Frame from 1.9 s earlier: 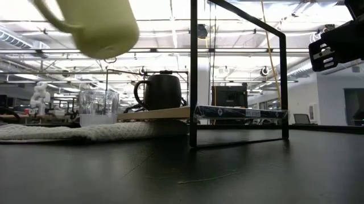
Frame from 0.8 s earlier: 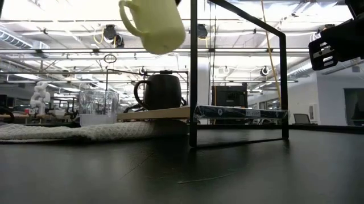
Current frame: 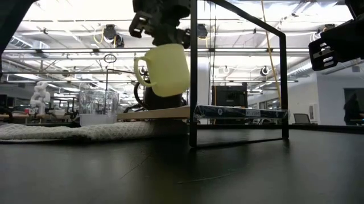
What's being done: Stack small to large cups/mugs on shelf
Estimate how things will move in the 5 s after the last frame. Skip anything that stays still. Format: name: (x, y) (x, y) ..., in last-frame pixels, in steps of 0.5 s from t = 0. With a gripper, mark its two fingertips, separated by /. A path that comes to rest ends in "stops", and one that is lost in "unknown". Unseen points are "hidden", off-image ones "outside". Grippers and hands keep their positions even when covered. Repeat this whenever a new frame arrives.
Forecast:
yellow mug: (165, 70) (166, 77) (164, 86) (166, 86) (169, 86) (173, 86) (177, 86) (181, 86) stops
left gripper: (169, 61)/(173, 61) (170, 69)/(175, 68) (173, 77)/(178, 76) (176, 77)/(180, 76) (178, 76)/(183, 76) (180, 76)/(185, 76) (182, 74)/(192, 73) (184, 72)/(200, 69) (192, 54)/(202, 55) (157, 27)/(168, 17) (128, 23)/(139, 6)

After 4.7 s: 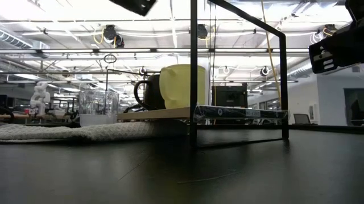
left gripper: (143, 16)/(155, 2) (117, 28)/(128, 9) (91, 40)/(102, 16) (75, 49)/(85, 22) (75, 53)/(82, 28) (74, 57)/(79, 32) (74, 58)/(79, 35) (74, 59)/(79, 37) stops
right gripper: (314, 73)/(309, 46) (313, 69)/(309, 43) (312, 66)/(309, 40) (303, 56)/(302, 35) (282, 38)/(284, 26) (260, 24)/(264, 21) (233, 33)/(238, 30) (207, 41)/(212, 40) (191, 51)/(197, 50) (190, 62)/(197, 62) (190, 73)/(197, 73)

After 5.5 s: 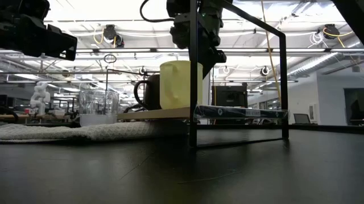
right gripper: (192, 81)/(199, 81) (190, 76)/(195, 76) (192, 77)/(197, 77) (194, 78)/(198, 78) (195, 77)/(200, 77) (200, 77)/(205, 78) (201, 77)/(205, 78) (197, 77)/(205, 78) (192, 67)/(205, 70) (188, 49)/(198, 54) outside

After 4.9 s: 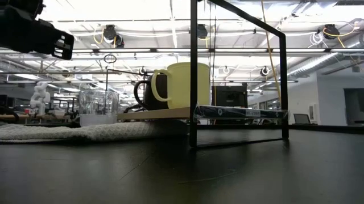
left gripper: (70, 60)/(74, 37) (68, 68)/(79, 44) (68, 67)/(83, 48) (67, 70)/(85, 52) (65, 70)/(88, 52) (71, 67)/(91, 55) (85, 69)/(90, 68) (91, 80)/(95, 78) (92, 91)/(96, 91) (92, 95)/(97, 96) (94, 95)/(98, 95)
right gripper: outside (215, 41)/(218, 44) (239, 18)/(241, 22) (247, 11)/(249, 16) (248, 12)/(250, 17) (249, 15)/(250, 19) (249, 17)/(251, 22) (249, 20)/(251, 25) (249, 18)/(251, 23) (251, 15)/(253, 20) (254, 13)/(256, 18)

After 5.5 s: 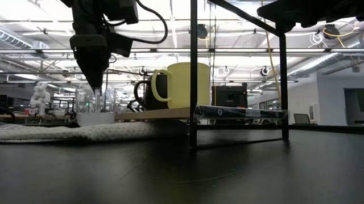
clear plastic footed cup: (96, 107) (94, 75) (63, 75) (37, 93) (22, 89) (7, 86) (20, 85) (18, 74) (11, 81) (10, 90) (10, 92)
left gripper: (96, 95)/(100, 95) (96, 64)/(101, 63) (77, 64)/(82, 63) (62, 79)/(69, 79) (49, 76)/(56, 76) (35, 73)/(43, 73) (49, 70)/(57, 69) (48, 57)/(56, 57) (38, 65)/(47, 65) (38, 63)/(53, 65) (43, 50)/(67, 54)

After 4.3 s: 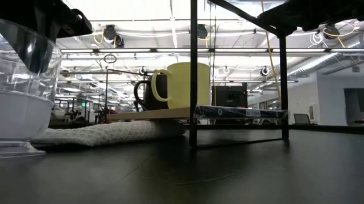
left gripper: (34, 72)/(43, 72) (43, 50)/(67, 54) outside outside (60, 35)/(65, 30) (61, 41)/(66, 36) (62, 40)/(66, 35) (62, 40)/(66, 35) (62, 41)/(66, 37) (59, 43)/(63, 39) (52, 33)/(57, 28)
right gripper: (257, 16)/(259, 21) (257, 16)/(259, 21) (260, 12)/(262, 17) (266, 11)/(274, 11) outside outside outside (146, 15)/(150, 13) (138, 10)/(142, 10) (134, 1)/(138, 0) outside

